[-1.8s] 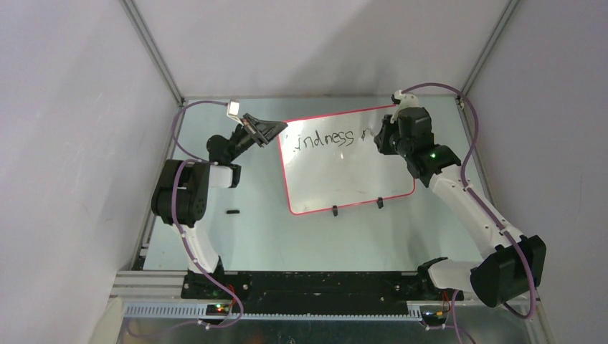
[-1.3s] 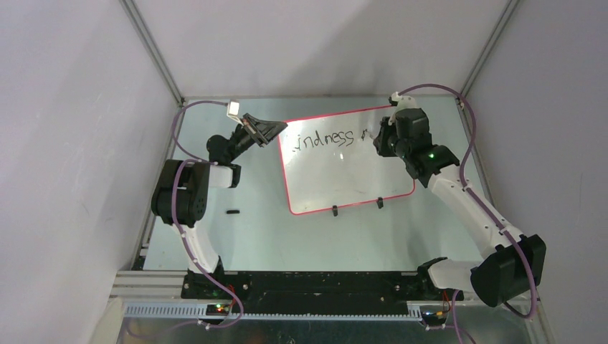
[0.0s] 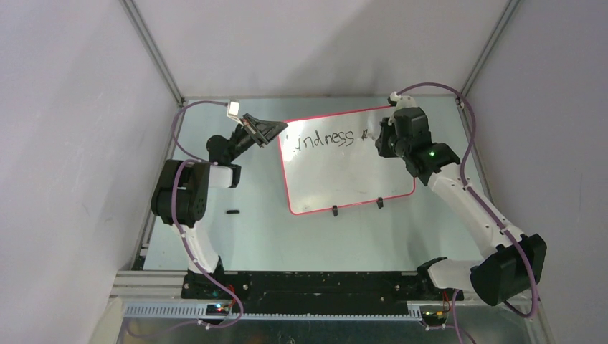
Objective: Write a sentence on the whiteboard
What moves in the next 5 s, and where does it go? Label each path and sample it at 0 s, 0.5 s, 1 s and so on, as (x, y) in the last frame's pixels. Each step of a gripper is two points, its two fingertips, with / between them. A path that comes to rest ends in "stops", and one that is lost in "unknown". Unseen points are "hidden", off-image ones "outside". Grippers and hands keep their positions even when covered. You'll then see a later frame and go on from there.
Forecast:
white marker pen: (377, 143) (377, 142) (376, 141) (376, 140) (377, 141) (378, 143) (382, 141) (389, 135) (393, 138) (387, 141) (387, 142)
robot's right gripper: (378, 143)/(380, 143) (377, 143)/(379, 142) (377, 141)/(379, 141) (378, 140)/(380, 140) (379, 140)/(381, 140) (380, 144)/(382, 144) (383, 141)/(385, 141) (392, 135)/(394, 136) (394, 137)/(396, 137) (386, 143)/(388, 143) (389, 141)/(390, 141)

